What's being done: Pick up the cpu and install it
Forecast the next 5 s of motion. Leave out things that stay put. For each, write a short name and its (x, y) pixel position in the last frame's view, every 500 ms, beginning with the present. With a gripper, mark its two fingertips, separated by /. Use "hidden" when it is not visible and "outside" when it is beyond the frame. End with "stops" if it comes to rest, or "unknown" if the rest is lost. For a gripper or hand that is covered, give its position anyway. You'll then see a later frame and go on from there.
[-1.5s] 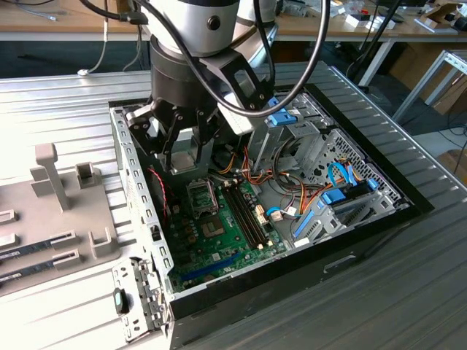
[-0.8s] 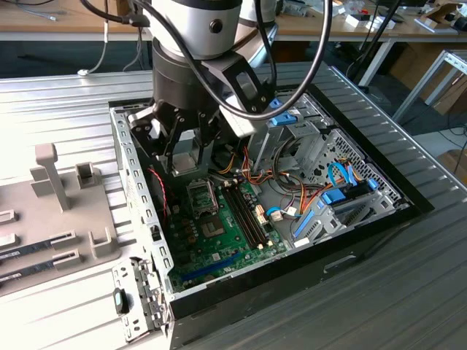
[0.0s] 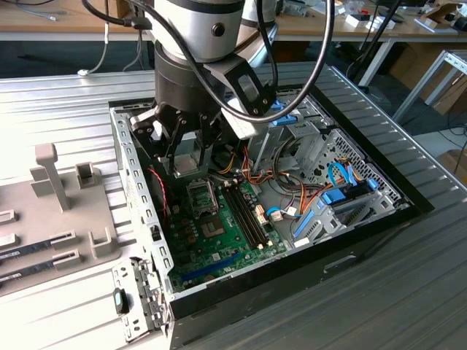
square silver CPU: (185, 165) (186, 166) (187, 167) (188, 168) (189, 169) (190, 170) (191, 171) (193, 174) (194, 176) stops
gripper: (195, 161)/(170, 168) (196, 162)/(171, 169) (197, 163)/(172, 170) (198, 164)/(173, 171) (198, 165)/(173, 172) (199, 166)/(174, 173) (200, 167)/(175, 174) (203, 171)/(178, 178) (203, 172)/(179, 179) stops

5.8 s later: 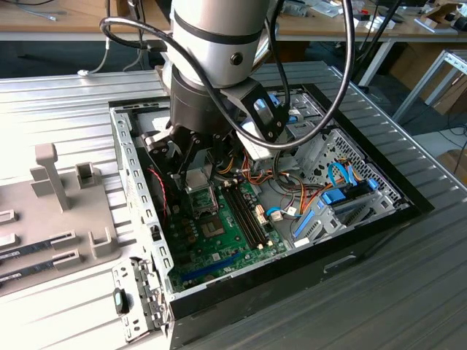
square silver CPU: (197, 179) (198, 181) (198, 182) (199, 183) (200, 184) (200, 185) (201, 187) (202, 188) (203, 190) (204, 191) (205, 193)
gripper: (206, 175)/(181, 183) (206, 177)/(182, 184) (207, 178)/(183, 185) (208, 179)/(183, 186) (208, 180)/(184, 187) (209, 181)/(184, 188) (209, 182)/(185, 189) (210, 183)/(186, 191) (211, 185)/(187, 193) (212, 187)/(188, 194) (213, 188)/(189, 196)

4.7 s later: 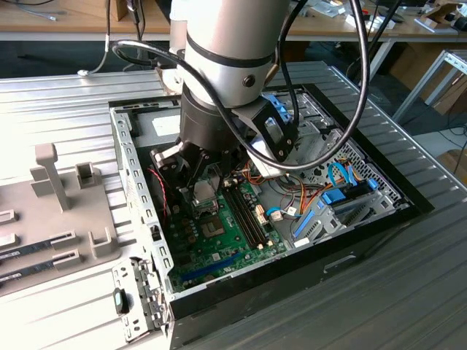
square silver CPU: (204, 192) (206, 194) (206, 195) (207, 196) (207, 197) (208, 199) (208, 200) (209, 201) (210, 203) stops
gripper: (212, 187)/(188, 195) (213, 189)/(189, 197) (214, 191)/(190, 199) (215, 192)/(191, 200) (215, 193)/(191, 201) (216, 195)/(192, 203) (217, 196)/(193, 204) (217, 197)/(193, 205) (218, 199)/(194, 207) stops

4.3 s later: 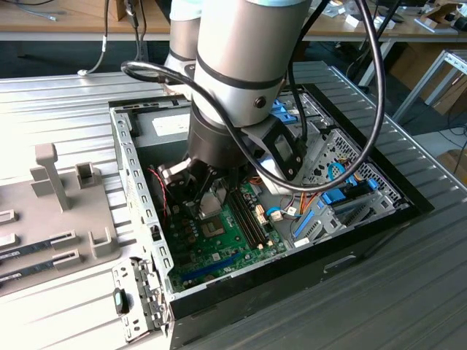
square silver CPU: (210, 204) (211, 205) (211, 207) (212, 208) (213, 209) (216, 209) (219, 209) (222, 209) stops
gripper: (218, 200)/(194, 208) (219, 201)/(195, 209) (220, 202)/(196, 210) (220, 204)/(196, 212) (221, 205)/(197, 213) (225, 204)/(202, 212) (228, 204)/(205, 212) (230, 204)/(207, 212) stops

